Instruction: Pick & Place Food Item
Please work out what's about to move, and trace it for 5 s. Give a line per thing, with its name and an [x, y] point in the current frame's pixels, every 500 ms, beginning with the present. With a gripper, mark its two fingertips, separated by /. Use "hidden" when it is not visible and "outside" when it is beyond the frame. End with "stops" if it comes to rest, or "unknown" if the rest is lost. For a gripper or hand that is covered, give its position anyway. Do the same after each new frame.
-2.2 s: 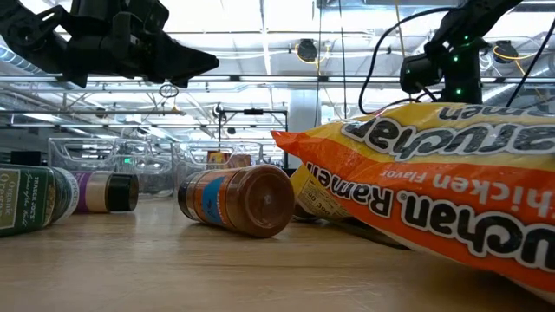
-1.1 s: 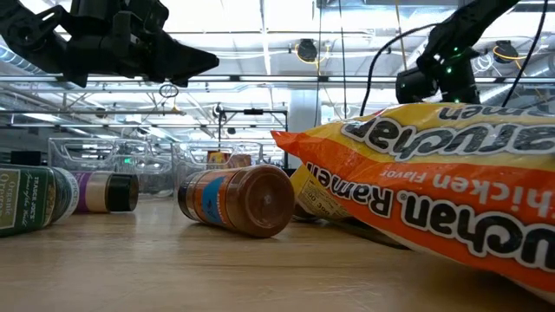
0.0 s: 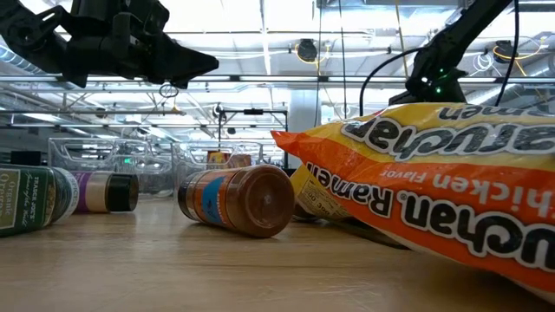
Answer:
robot's right gripper: [489, 179]/[491, 176] [491, 177]/[491, 177] [495, 168]/[495, 168] [493, 151]/[493, 151] [489, 143]/[489, 143] [477, 131]/[477, 131] [492, 135]/[496, 132] [507, 155]/[509, 147] [505, 164]/[505, 156] [508, 171]/[508, 163] [509, 178]/[510, 174]

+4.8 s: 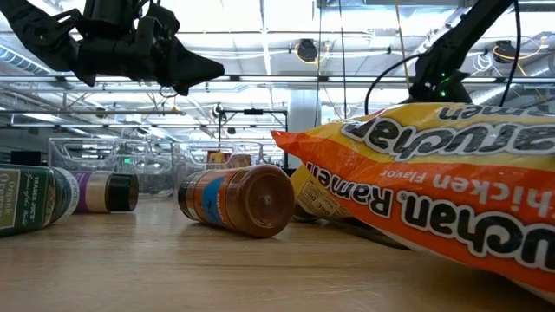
yellow and blue snack bag: hidden hidden hidden hidden [433, 108] [346, 66] [329, 66] [312, 66] [304, 63] stops
robot's left gripper: [225, 70]/[224, 67] [225, 70]/[224, 67] [226, 69]/[224, 66] [226, 66]/[225, 63] [227, 68]/[228, 65] [238, 51]/[240, 48] [228, 66]/[231, 64] [230, 59]/[231, 57] [244, 68]/[252, 52] [270, 65]/[275, 45] [271, 60]/[276, 42]
robot's right gripper: [507, 178]/[509, 173] [511, 176]/[511, 175] [511, 164]/[511, 164] [490, 131]/[490, 131] [432, 95]/[432, 95] [347, 54]/[347, 54] [313, 64]/[313, 64] [311, 54]/[311, 54] [305, 46]/[305, 46] stops

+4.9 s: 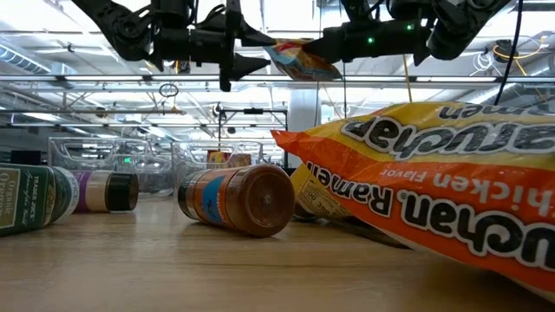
yellow and blue snack bag: [302, 60] [301, 60] [300, 60] [299, 61] [294, 68] [270, 89] [239, 101] [214, 103] [211, 127] [213, 140] [215, 144]
robot's left gripper: [271, 60]/[276, 42] [272, 57]/[275, 45] [273, 52]/[273, 51] [273, 54]/[273, 53] [273, 57]/[273, 57] [267, 60]/[267, 60] [233, 72]/[233, 72] [212, 76]/[212, 76] [215, 105]/[215, 105] [228, 108]/[228, 108] [236, 91]/[236, 91]
robot's right gripper: [306, 46]/[306, 46] [305, 45]/[305, 45] [304, 44]/[304, 44] [304, 45]/[304, 45] [302, 49]/[310, 49] [304, 51]/[313, 51] [304, 52]/[313, 51] [303, 52]/[312, 52] [303, 51]/[312, 52] [305, 58]/[314, 59] [304, 58]/[312, 60]

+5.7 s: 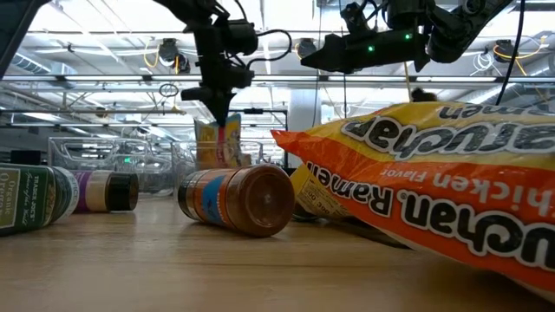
yellow and blue snack bag: [219, 149] [219, 155] [220, 161] [229, 166] hidden hidden hidden hidden hidden hidden hidden
robot's left gripper: [224, 126]/[224, 126] [224, 137]/[224, 137] [226, 141]/[226, 141] [233, 138]/[230, 140] [230, 135]/[224, 140] [230, 135]/[224, 140] [230, 130]/[224, 135] [219, 75]/[219, 70] [193, 76]/[193, 69] [139, 110]/[131, 99] [102, 124]/[96, 114]
robot's right gripper: [304, 61]/[311, 63] [304, 61]/[311, 63] [304, 61]/[311, 62] [304, 61]/[311, 63] [304, 62]/[311, 63] [304, 64]/[311, 65] [304, 67]/[311, 68] [306, 74]/[313, 75] [306, 76]/[313, 78] stops

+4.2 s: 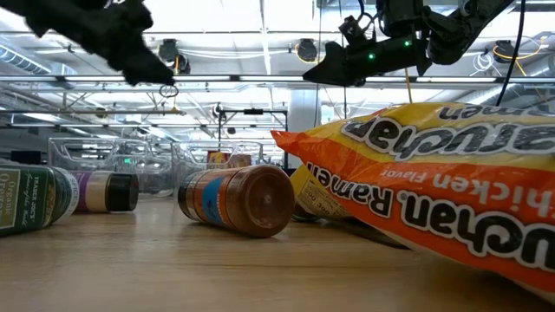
spice jar with purple label: [89, 192] [89, 192] [89, 192] [89, 192] [88, 192] [87, 192] [86, 192] [97, 166] [108, 141] [157, 107] [202, 80]
robot's left gripper: [176, 83]/[174, 76] [123, 121]/[114, 110] [101, 110]/[93, 99] [95, 126]/[87, 116] [82, 162]/[75, 152] [80, 184]/[61, 174] [67, 211]/[41, 214] [65, 212]/[47, 214] [102, 166]/[86, 159] [169, 114]/[162, 107] [201, 103]/[198, 99]
robot's right gripper: [306, 75]/[313, 78] [304, 74]/[311, 78] [303, 74]/[308, 77] [299, 52]/[300, 57] [298, 65]/[298, 69] [298, 64]/[297, 67] [299, 67]/[298, 71] [303, 69]/[302, 72] [302, 59]/[302, 62] [303, 38]/[299, 44] [302, 31]/[297, 41]

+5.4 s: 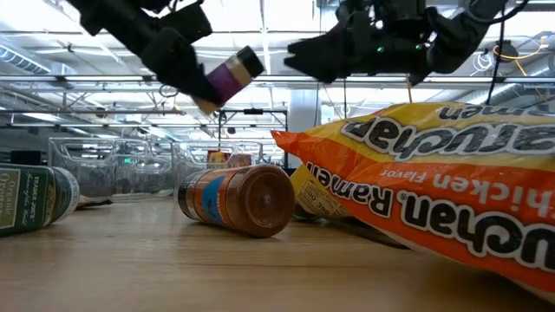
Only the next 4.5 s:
spice jar with purple label: [226, 81] [244, 70] [245, 67] [247, 64] [250, 71] [253, 79] [256, 86] [298, 85] [327, 103] [334, 130]
robot's left gripper: [227, 104]/[225, 102] [245, 94]/[244, 93] [248, 91]/[248, 88] [249, 89]/[249, 87] [250, 88]/[250, 85] [253, 84]/[254, 80] [248, 73]/[246, 67] [205, 56]/[191, 40] [189, 72]/[175, 55] [182, 99]/[170, 80]
robot's right gripper: [288, 51]/[285, 63] [273, 46]/[269, 62] [272, 40]/[269, 55] [271, 41]/[269, 51] [271, 42]/[270, 50] [270, 49]/[270, 57] [276, 63]/[277, 68] [317, 54]/[321, 58] [333, 89]/[337, 91] [342, 122]/[345, 124]

